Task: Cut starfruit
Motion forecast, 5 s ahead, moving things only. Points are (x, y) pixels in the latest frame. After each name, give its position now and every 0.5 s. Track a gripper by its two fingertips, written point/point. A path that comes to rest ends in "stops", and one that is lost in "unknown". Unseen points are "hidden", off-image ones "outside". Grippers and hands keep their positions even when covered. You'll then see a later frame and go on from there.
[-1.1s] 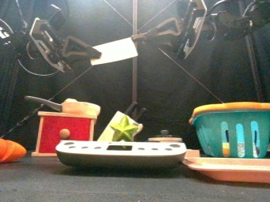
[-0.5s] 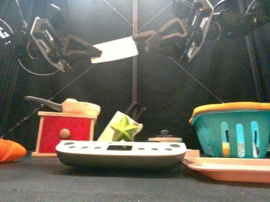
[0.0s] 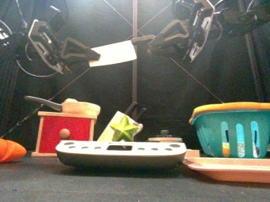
white toy cleaver with dark handle: (117, 52) (116, 56) (116, 58) (116, 59) (115, 61) (116, 69) (119, 85) (120, 92) (120, 98) (120, 101) (119, 105)
left gripper: (100, 56)/(98, 59) (99, 62)/(97, 64) (99, 63)/(97, 66) (99, 63)/(97, 66) (99, 64)/(97, 67) (99, 71)/(97, 74) (102, 85)/(100, 87) (102, 91)/(99, 93) (102, 97)/(99, 100) (102, 100)/(99, 102) (101, 105)/(99, 108)
right gripper: (149, 45)/(149, 51) (148, 42)/(148, 48) (146, 39)/(146, 50) (143, 40)/(144, 52) (139, 49)/(141, 53) (143, 60)/(145, 63) (154, 80)/(156, 82) (157, 86)/(159, 89) (157, 94)/(159, 96) (157, 96)/(159, 97) (157, 100)/(159, 102)

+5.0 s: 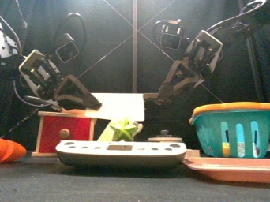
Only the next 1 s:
white toy cleaver with dark handle: (119, 105) (120, 114) (120, 116)
left gripper: (101, 105)/(99, 108) (102, 115)/(99, 117) (102, 116)/(99, 119)
right gripper: (157, 100)/(159, 102) (158, 109)/(161, 110) (158, 111)/(161, 113)

